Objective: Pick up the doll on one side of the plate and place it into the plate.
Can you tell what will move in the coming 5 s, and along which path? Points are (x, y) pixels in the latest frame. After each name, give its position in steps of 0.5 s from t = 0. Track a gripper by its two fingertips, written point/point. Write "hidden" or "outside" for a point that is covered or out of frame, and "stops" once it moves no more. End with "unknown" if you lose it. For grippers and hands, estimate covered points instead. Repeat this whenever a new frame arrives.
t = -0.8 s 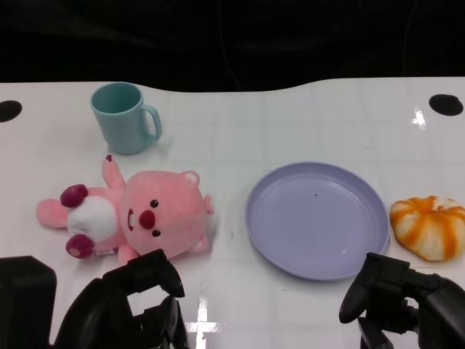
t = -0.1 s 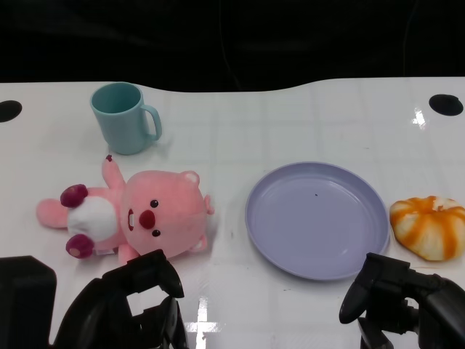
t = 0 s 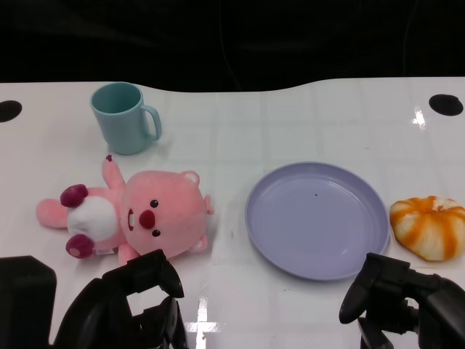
pink plush doll: (132, 215) (132, 215) (132, 215) (132, 215) (132, 215) (132, 215) (132, 215) (132, 213) (133, 211) (134, 212) (140, 209)
left gripper: (187, 348)/(181, 296) (186, 347)/(180, 292) (174, 281)/(178, 233) (158, 265)/(157, 185) (119, 249)/(126, 154) (122, 239)/(126, 154) (124, 232)/(126, 158) (118, 232)/(125, 181) (119, 232)/(123, 190) (124, 234)/(125, 189) (133, 233)/(131, 181)
right gripper: (371, 348)/(344, 321) (371, 348)/(343, 321) (368, 348)/(341, 323) (366, 348)/(339, 323) (366, 348)/(339, 323) (366, 348)/(339, 325) (365, 348)/(339, 327) stops

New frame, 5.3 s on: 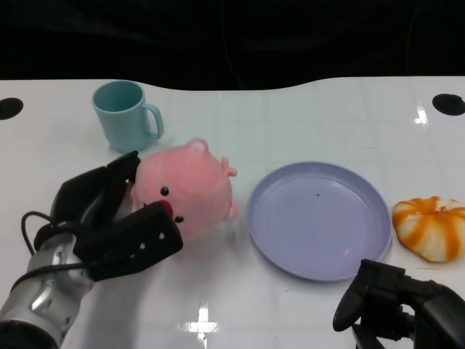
pink plush doll: (148, 202) (197, 172) (265, 166) (300, 188) (308, 206) (306, 212) stops
left gripper: (142, 227)/(137, 171) (190, 200)/(190, 133) (255, 192)/(262, 126) (285, 211)/(298, 147) (292, 224)/(310, 152) (300, 223)/(322, 136) (280, 228)/(307, 143) (266, 224)/(280, 178) (230, 278)/(235, 232) (197, 336)/(192, 283) (195, 348)/(179, 297)
right gripper: (363, 348)/(337, 329) (361, 348)/(335, 327) (358, 348)/(331, 330) (356, 348)/(329, 333) (354, 348)/(328, 335) (356, 348)/(330, 337) (360, 348)/(336, 342) (358, 348)/(333, 339) (356, 348)/(331, 338) (357, 348)/(331, 335) (365, 348)/(339, 331)

